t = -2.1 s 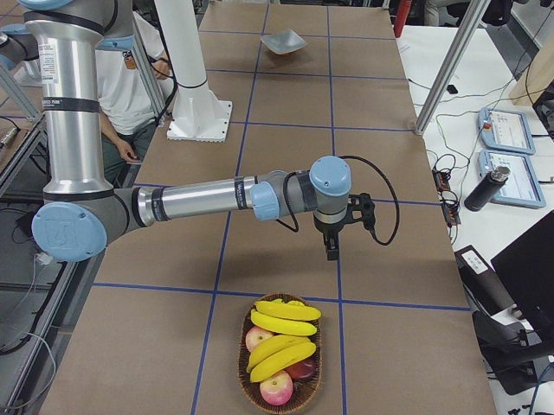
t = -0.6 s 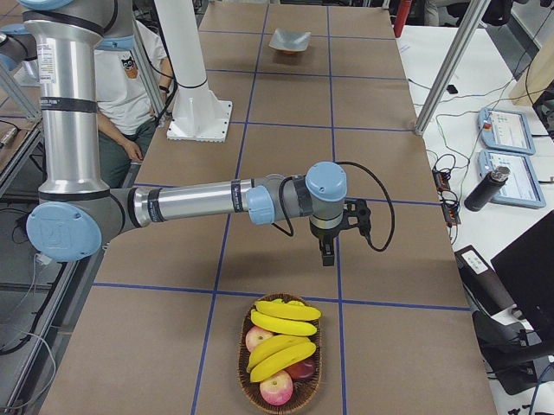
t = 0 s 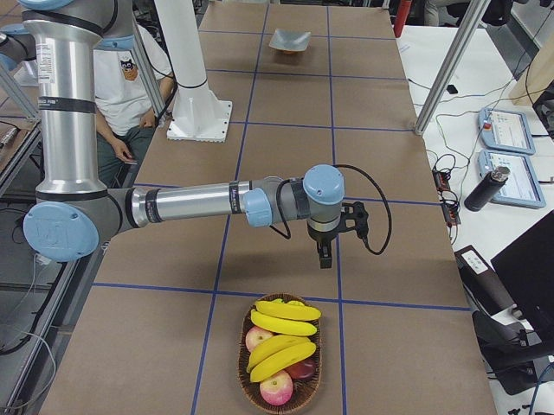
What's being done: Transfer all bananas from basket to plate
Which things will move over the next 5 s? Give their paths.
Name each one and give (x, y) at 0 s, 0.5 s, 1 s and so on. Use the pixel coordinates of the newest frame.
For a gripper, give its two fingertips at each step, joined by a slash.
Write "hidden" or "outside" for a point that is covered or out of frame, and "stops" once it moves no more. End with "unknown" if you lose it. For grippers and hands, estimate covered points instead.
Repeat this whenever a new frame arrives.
robot's right gripper: (321, 233)/(324, 262) (320, 235)/(323, 264) (306, 245)/(309, 274) (286, 260)/(287, 290) (281, 272)/(280, 301) (277, 277)/(276, 305) (273, 281)/(272, 309) (270, 286)/(269, 313) (269, 290)/(268, 315) (268, 295)/(267, 315) (267, 298)/(266, 316)

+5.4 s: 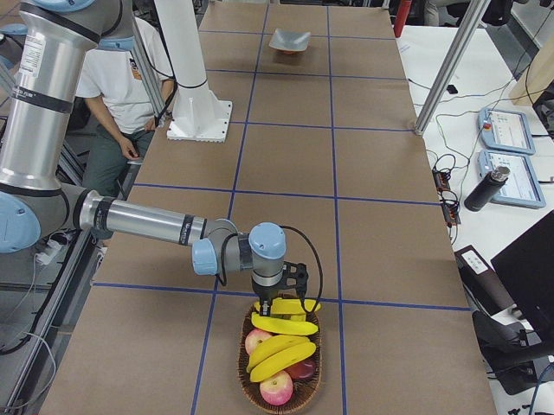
yellow banana: (287, 306) (290, 302) (292, 297) (302, 268) (312, 238) (324, 202) (337, 166) (334, 139) (323, 117) (318, 107) (312, 97)
robot's left gripper: outside outside outside outside outside outside/(311, 2) (318, 12)/(323, 13) (318, 39)/(324, 40) (310, 67)/(318, 70) (309, 81)/(317, 83) (309, 85)/(317, 86)
robot's right gripper: (267, 300)/(266, 313) (269, 297)/(269, 310) (272, 292)/(271, 305) (278, 272)/(278, 285) (294, 231)/(294, 244) (317, 188)/(317, 199) (323, 157)/(323, 168) (317, 132)/(316, 142) (305, 110)/(303, 119) (295, 95)/(294, 104) (292, 89)/(290, 98)

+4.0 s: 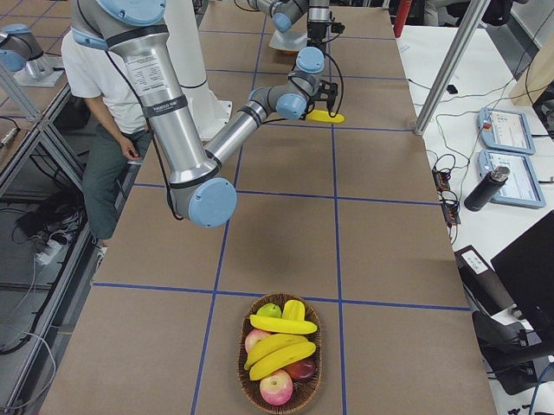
yellow banana: (323, 117) (317, 107) (312, 96) (310, 92) (309, 90) (307, 87) (307, 87) (308, 79) (309, 67) (306, 49) (301, 29)
robot's left gripper: (310, 68)/(318, 70) (309, 81)/(317, 83) (309, 85)/(317, 86) (310, 85)/(317, 86) (310, 87)/(317, 87) (312, 89)/(315, 89) (311, 88)/(314, 88) (309, 86)/(312, 86) (311, 71)/(313, 72) (310, 45)/(311, 46) (308, 28)/(308, 30)
robot's right gripper: (304, 109)/(303, 118) (295, 94)/(293, 103) (292, 89)/(290, 98) (289, 85)/(288, 94) (287, 82)/(286, 91) (287, 82)/(286, 91) (288, 82)/(287, 92) (292, 75)/(288, 96) (305, 88)/(300, 109) (318, 105)/(312, 127) (322, 123)/(316, 145)

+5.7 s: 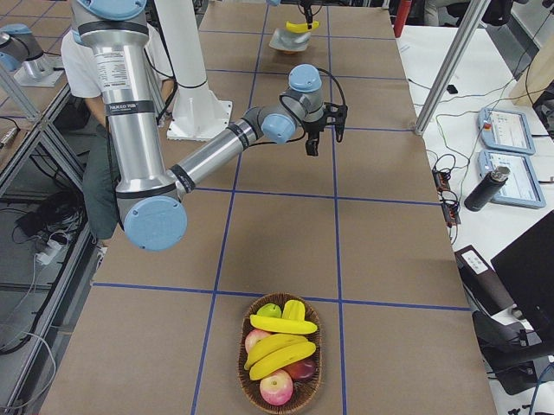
yellow banana: (301, 28) (299, 30) (296, 32) (295, 37) stops
robot's left gripper: (308, 25)/(309, 29) (306, 28)/(307, 31) (302, 30)/(303, 34) (300, 31)/(301, 35) (300, 29)/(302, 36) (299, 31)/(300, 37) (303, 33)/(305, 38) stops
robot's right gripper: (321, 132)/(315, 154) (320, 133)/(315, 155) (320, 133)/(315, 155) (320, 133)/(315, 155) (320, 132)/(315, 154) (318, 139)/(313, 161) (309, 172)/(307, 196) (301, 229)/(301, 256) (271, 272)/(269, 301) (257, 302)/(254, 332) (259, 304)/(256, 332)

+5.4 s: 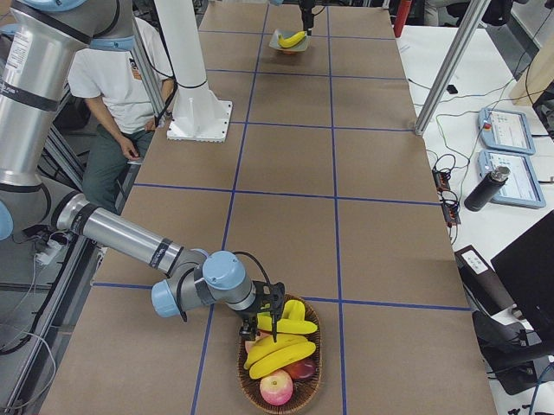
yellow banana: (284, 325) (285, 324) (290, 313) (297, 301) (311, 251) (326, 198) (336, 152) (329, 132) (322, 112) (316, 95) (317, 94)
robot's left gripper: (305, 31)/(308, 36) (305, 31)/(308, 36) (305, 31)/(308, 35) (305, 31)/(308, 35) (309, 33)/(313, 37) (317, 49)/(324, 51) (317, 68)/(325, 71) (320, 86)/(329, 87) (324, 93)/(333, 94) stops
robot's right gripper: (262, 306)/(258, 333) (261, 314)/(259, 327) (264, 308)/(262, 321) (271, 293)/(269, 305) (290, 252)/(290, 264) (316, 190)/(316, 201) (317, 141)/(316, 151) (305, 107)/(304, 115) (296, 94)/(295, 103) (296, 89)/(296, 98) (299, 87)/(299, 96)

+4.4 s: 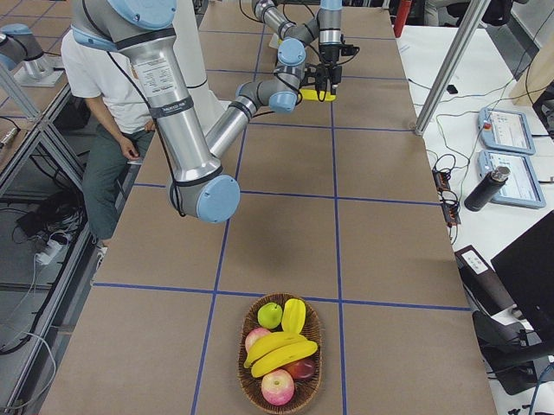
yellow banana: (316, 95) (317, 94) (318, 94) (318, 89) (315, 71) (313, 53) (310, 41) (305, 38) (301, 34) (297, 35) (293, 37)
robot's left gripper: (323, 94)/(332, 95) (323, 96)/(330, 97) (323, 97)/(328, 97) (323, 95)/(328, 96) (331, 60)/(336, 60) (325, 43)/(330, 44) (313, 37)/(317, 39) (310, 31)/(315, 34) (309, 29)/(314, 32) (307, 31)/(312, 34) (301, 33)/(306, 36)
robot's right gripper: (296, 89)/(295, 98) (299, 87)/(299, 96) (300, 86)/(300, 97) (302, 83)/(299, 105) (313, 100)/(308, 123) (316, 113)/(311, 136) stops

